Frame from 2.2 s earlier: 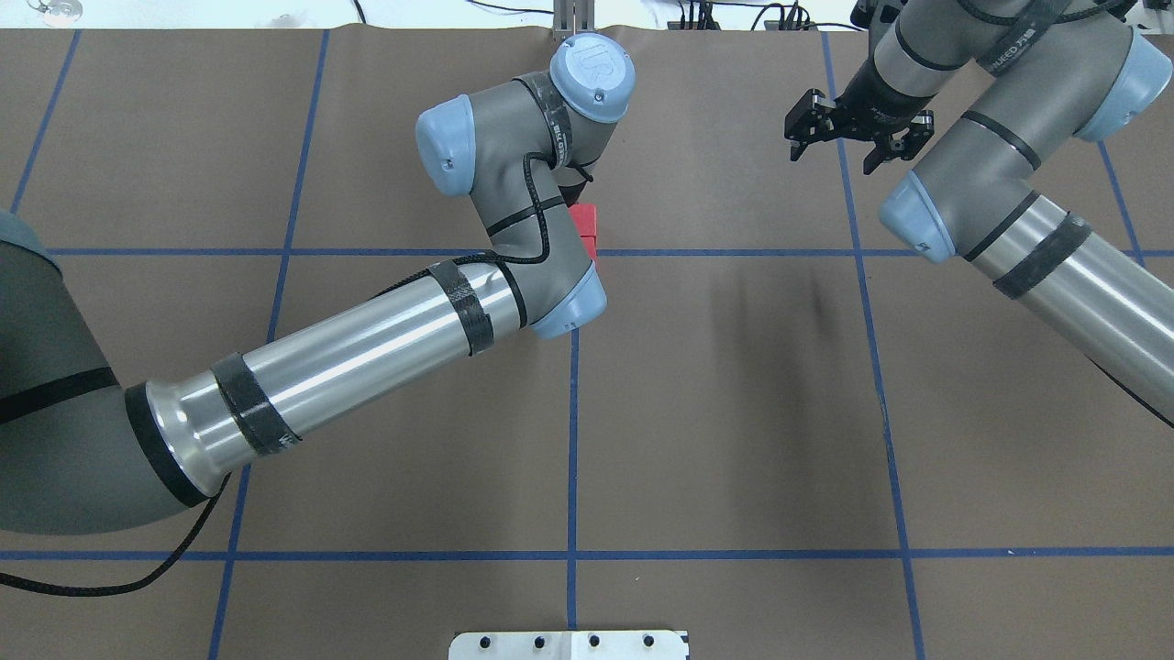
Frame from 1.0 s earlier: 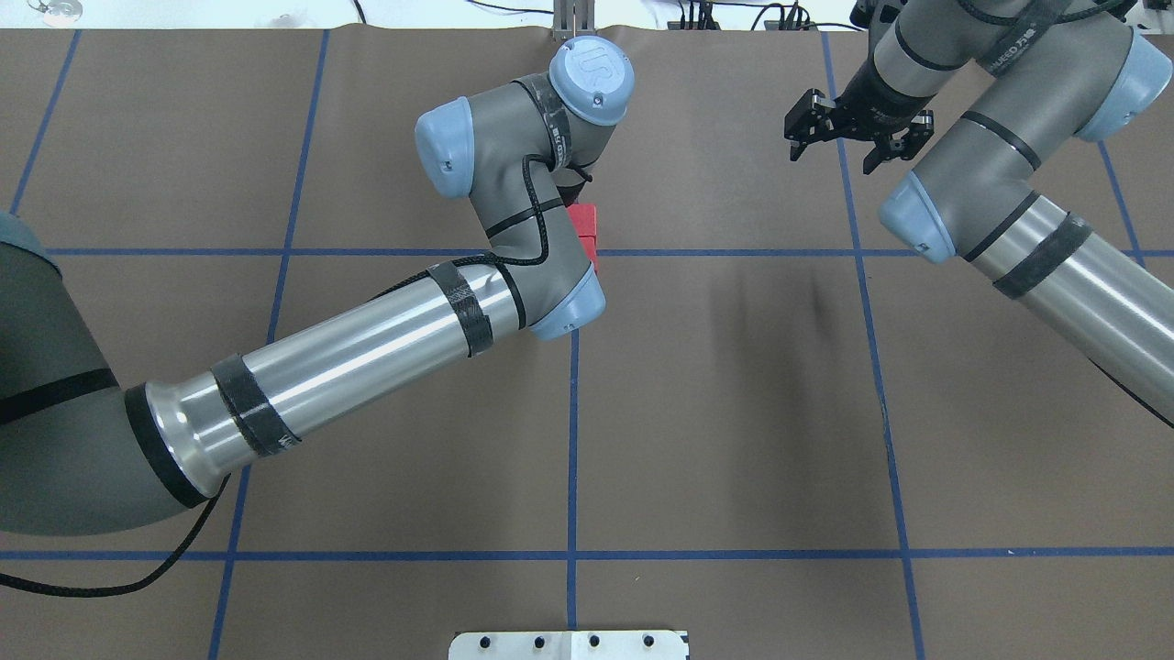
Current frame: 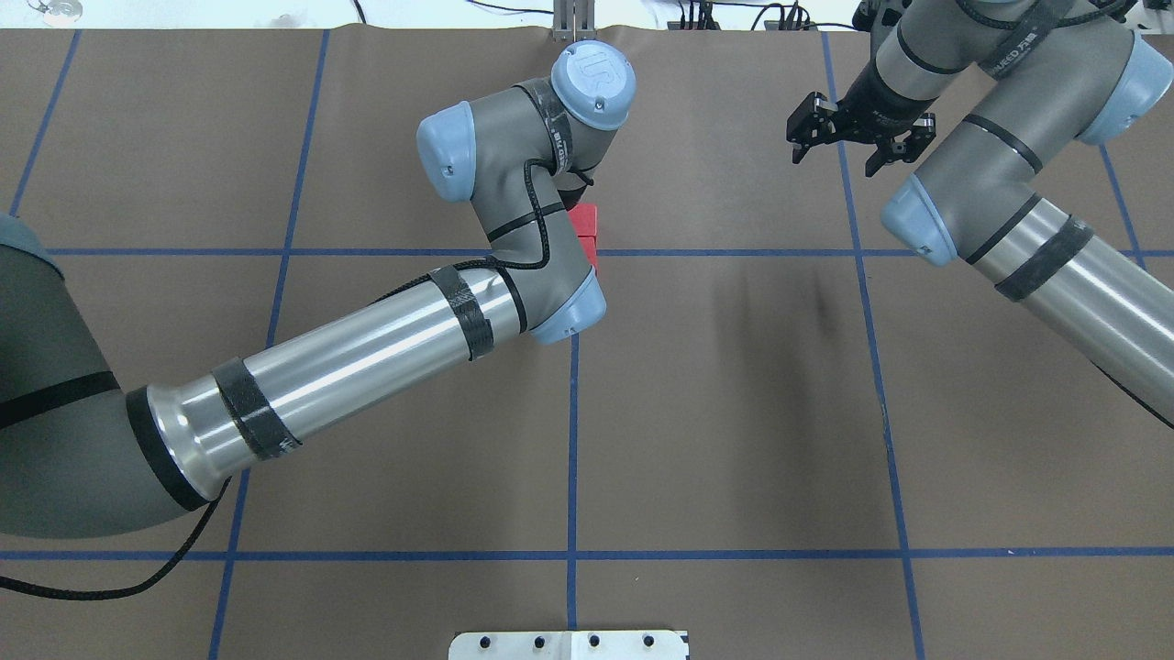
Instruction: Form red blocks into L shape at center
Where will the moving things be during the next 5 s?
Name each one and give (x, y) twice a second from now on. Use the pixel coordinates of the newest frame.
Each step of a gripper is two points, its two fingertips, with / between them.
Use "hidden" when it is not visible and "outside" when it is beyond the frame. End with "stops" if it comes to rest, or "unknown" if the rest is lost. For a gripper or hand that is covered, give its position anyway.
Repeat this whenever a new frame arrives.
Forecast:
robot's left gripper: (529, 247)/(534, 215) (527, 246)/(532, 214) (529, 240)/(532, 207) (529, 239)/(532, 206) (530, 240)/(533, 207) (530, 245)/(535, 202) (532, 253)/(539, 196) (531, 236)/(545, 177) (442, 218)/(478, 163) (223, 168)/(294, 140) (20, 126)/(104, 114)
robot's right gripper: (797, 159)/(863, 171) (797, 159)/(863, 171) (798, 160)/(864, 171) (798, 160)/(865, 171) (798, 161)/(865, 171) (799, 161)/(865, 172) (799, 161)/(865, 171) (802, 156)/(869, 166) (831, 140)/(898, 153) (925, 96)/(995, 105) (1102, 72)/(1172, 67)

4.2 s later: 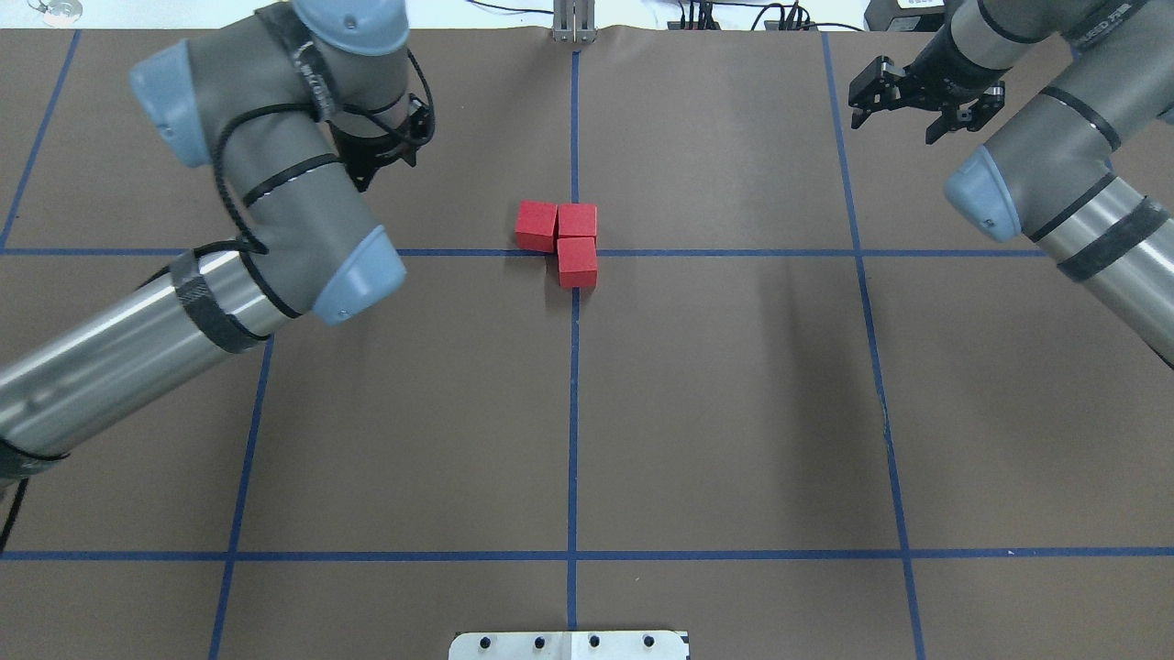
robot's left gripper: (355, 208)/(408, 162) (132, 135)/(211, 116) outside/(22, 110) outside outside outside outside outside outside stops
robot's right gripper: (858, 124)/(926, 137) (997, 84)/(1068, 85) outside outside outside outside outside outside outside outside outside

